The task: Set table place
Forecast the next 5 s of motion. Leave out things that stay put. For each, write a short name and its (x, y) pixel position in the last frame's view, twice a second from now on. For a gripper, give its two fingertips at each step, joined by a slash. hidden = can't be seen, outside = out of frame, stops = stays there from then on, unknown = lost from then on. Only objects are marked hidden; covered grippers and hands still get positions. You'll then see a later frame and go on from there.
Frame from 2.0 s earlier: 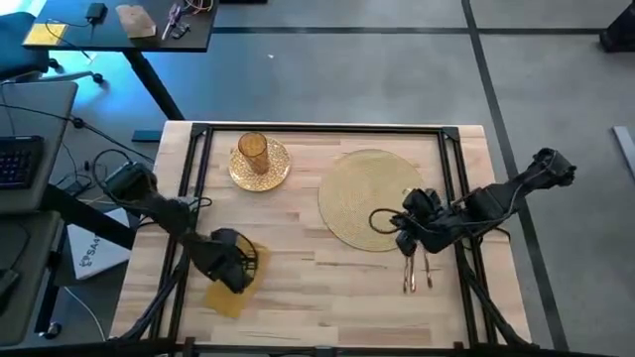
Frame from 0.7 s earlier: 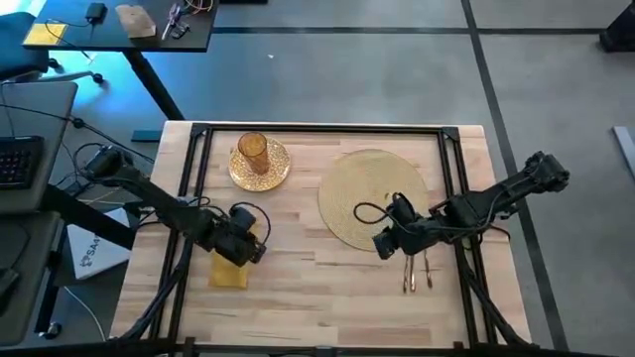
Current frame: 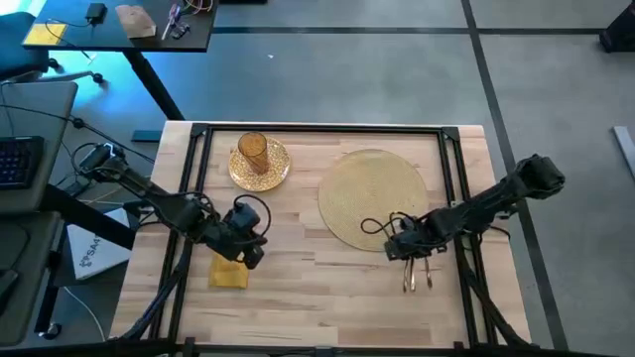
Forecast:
copper fork: (407, 260) (408, 260) (366, 228) (339, 205) (336, 199) (334, 199) (316, 207) (254, 242) (243, 254) (245, 260) (244, 261)
left gripper: (244, 241)/(254, 246) (244, 242)/(254, 247) (281, 226)/(286, 234) (312, 212)/(316, 222) (330, 204)/(334, 214) (334, 206)/(335, 212) (313, 215)/(314, 218) (242, 247)/(244, 250) (231, 254)/(232, 257) (235, 261)/(236, 264) (236, 261)/(238, 265)
right gripper: (401, 248)/(410, 248) (405, 249)/(409, 249) (365, 219)/(368, 221) (339, 197)/(341, 200) (336, 190)/(337, 193) (336, 191)/(339, 196) stops

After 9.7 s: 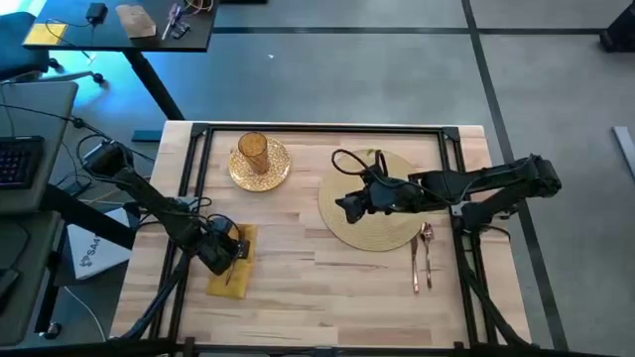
yellow cloth napkin: (232, 260) (229, 261) (227, 262) (227, 262) (227, 262) (227, 262) (227, 262) (231, 261) (244, 259) (252, 256) (252, 256)
copper fork: (235, 257) (231, 258) (229, 259) (229, 259) (229, 259) (229, 259) (229, 259) (231, 259) (242, 258) (251, 255) (251, 255)
round woven placemat: (373, 200) (373, 200) (362, 210) (334, 236) (309, 258) stops
left gripper: (231, 255)/(239, 258) (227, 255)/(237, 258) (225, 255)/(237, 259) (227, 254)/(239, 258) (228, 251)/(240, 256) (231, 245)/(242, 251) (233, 251)/(241, 256) (235, 252)/(240, 255) (246, 251)/(251, 254) (255, 247)/(261, 250) (251, 241)/(261, 246)
right gripper: (334, 200)/(341, 206) (358, 207)/(363, 211) (361, 221)/(365, 223) (334, 246)/(338, 248) (312, 262)/(316, 264) (309, 242)/(317, 245) (308, 239)/(316, 242) (313, 241)/(321, 244) (312, 240)/(321, 243) (313, 243)/(322, 246) (328, 251)/(337, 254)

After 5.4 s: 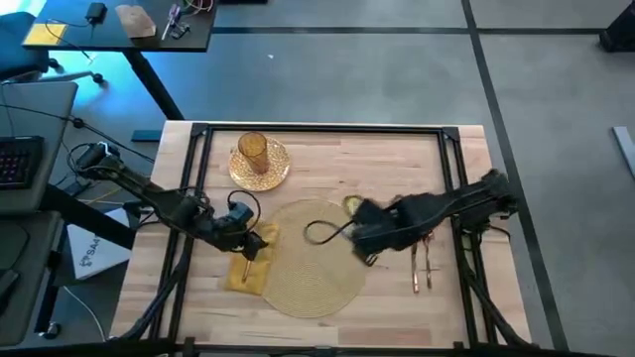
amber drinking glass: (254, 153) (254, 153) (254, 153) hidden hidden hidden (347, 188) (350, 188) (353, 188) stops
left gripper: (244, 235)/(255, 241) (246, 189)/(255, 200) (248, 152)/(256, 166) (250, 152)/(262, 165) (252, 152)/(268, 163) (282, 163)/(298, 175) (331, 181)/(345, 195) (343, 183)/(356, 199) (344, 180)/(358, 199) (346, 178)/(360, 199) (318, 157)/(326, 172)
right gripper: (361, 242)/(370, 246) (366, 234)/(375, 238) (368, 228)/(378, 232) (362, 227)/(371, 231) (356, 226)/(365, 230) (365, 223)/(374, 227) (385, 219)/(394, 224) (390, 218)/(399, 223) (391, 218)/(400, 223) (393, 218)/(402, 223) (395, 209)/(403, 215)

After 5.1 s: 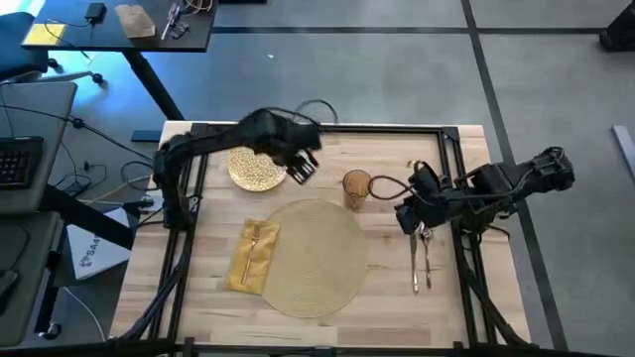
gold patterned plate: (259, 164) (259, 164) (259, 164) (262, 164) (276, 158) (295, 156) (311, 158) (326, 160) (338, 160) (341, 149) (348, 114)
left gripper: (312, 152)/(317, 166) (265, 135)/(254, 152) (248, 142)/(239, 156) (241, 154)/(239, 161) (252, 154)/(253, 159) (270, 152)/(271, 156) (286, 152)/(286, 156) (301, 153)/(301, 157) (311, 152)/(311, 156) (315, 133)/(314, 143) (299, 110)/(297, 115)
right gripper: (395, 207)/(403, 213) (386, 178)/(394, 186) (371, 159)/(379, 164) (364, 145)/(371, 148) (369, 134)/(376, 137) (369, 136)/(375, 137) (362, 143)/(368, 142) (357, 151)/(363, 154) (357, 153)/(361, 156) (360, 143)/(363, 146) (370, 115)/(372, 118)

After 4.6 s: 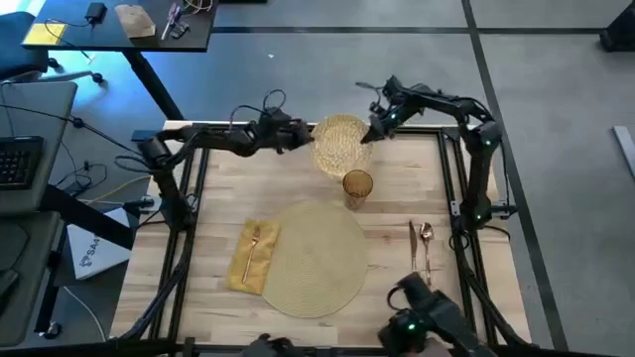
gold patterned plate: (341, 147) (350, 106) (344, 172) (330, 249) (323, 260) (311, 258) (299, 256) (307, 254) (311, 254) stops
left gripper: (316, 128)/(315, 140) (295, 105)/(293, 109) (274, 120)/(272, 124) (269, 146)/(267, 149) (272, 153)/(270, 156) stops
right gripper: (360, 141)/(363, 143) (372, 109)/(374, 112) (371, 167)/(373, 170) (357, 248)/(359, 251) (344, 262)/(346, 265) (330, 259)/(332, 262) (316, 257)/(319, 260) (322, 252)/(326, 256) (333, 256)/(338, 261) (347, 267)/(353, 273) (361, 278)/(369, 285)

